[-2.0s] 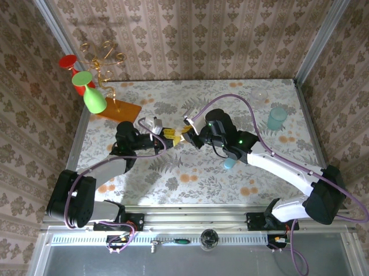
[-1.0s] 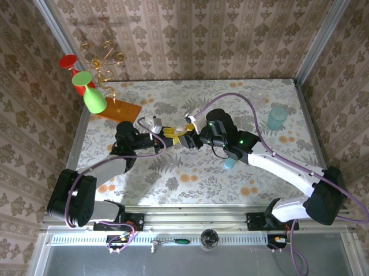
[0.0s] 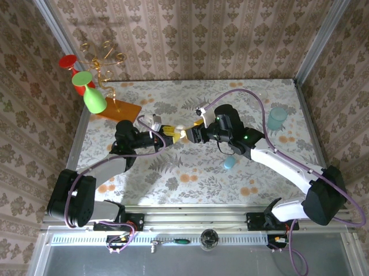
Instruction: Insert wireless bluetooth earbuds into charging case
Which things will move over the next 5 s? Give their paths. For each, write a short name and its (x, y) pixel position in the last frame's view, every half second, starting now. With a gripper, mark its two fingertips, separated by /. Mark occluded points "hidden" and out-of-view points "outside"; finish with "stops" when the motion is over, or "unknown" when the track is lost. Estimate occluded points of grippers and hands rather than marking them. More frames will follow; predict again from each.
round white charging case: (180, 131) (180, 131) (180, 130) (180, 129) (148, 110) (123, 99) (120, 99) (120, 100) (129, 104) (139, 109) (146, 114)
robot's left gripper: (179, 132)/(180, 134) (179, 133)/(180, 135) (178, 132)/(179, 134) (179, 132)/(179, 134) (149, 111)/(151, 113) (120, 101)/(123, 101) (120, 102)/(122, 103) (121, 103)/(123, 103) (123, 104)/(125, 105) (141, 111)/(143, 112) (148, 115)/(150, 116)
robot's right gripper: (186, 130)/(194, 123) (187, 128)/(195, 122) (186, 125)/(195, 120) (193, 119)/(202, 114) (183, 125)/(193, 121) (150, 143)/(159, 138) (141, 148)/(148, 144) (139, 155)/(144, 150) (144, 152)/(146, 150) (174, 158)/(177, 156) (193, 165)/(198, 162)

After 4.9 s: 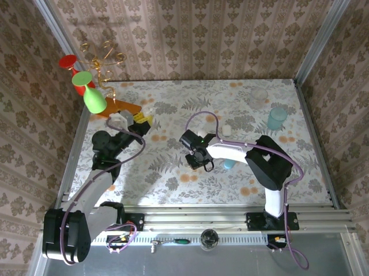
round white charging case: (148, 113) (139, 116) (137, 118) (138, 120) (139, 122) (154, 124) (168, 124) (177, 122) (186, 121) stops
robot's left gripper: (148, 114)/(150, 115) (138, 119)/(140, 120) (137, 122)/(139, 122) (138, 123)/(140, 124) (139, 124)/(141, 125) (154, 127)/(156, 128) (173, 125)/(175, 127) (185, 126)/(186, 128) (186, 124)/(187, 127) stops
robot's right gripper: (193, 164)/(197, 162) (188, 162)/(195, 157) (192, 165)/(197, 159) (193, 165)/(197, 160) (195, 165)/(197, 162) (196, 156)/(200, 154) (195, 131)/(199, 130) (191, 118)/(194, 118) (188, 120)/(190, 120) stops

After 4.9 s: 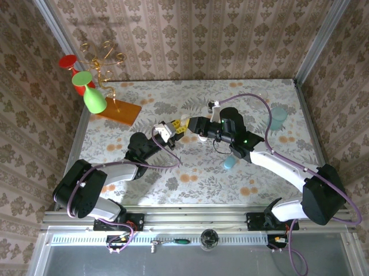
round white charging case: (184, 120) (184, 119) (184, 120) (184, 123) (183, 127) hidden hidden hidden hidden (165, 155) (165, 155)
robot's left gripper: (184, 123)/(186, 125) (185, 123)/(186, 125) (185, 122)/(187, 124) (184, 122)/(185, 124) (183, 126)/(185, 128) (180, 127)/(182, 129) (170, 138)/(172, 139) (167, 154)/(169, 154) (163, 154)/(168, 154) (148, 140)/(164, 142) (122, 131)/(143, 135)
robot's right gripper: (187, 121)/(192, 122) (186, 122)/(192, 122) (181, 122)/(187, 121) (185, 121)/(192, 120) (182, 115)/(193, 114) (188, 126)/(199, 124) (190, 143)/(202, 134) (187, 152)/(198, 141) (187, 152)/(198, 141) (200, 140)/(215, 132) (237, 132)/(258, 128)

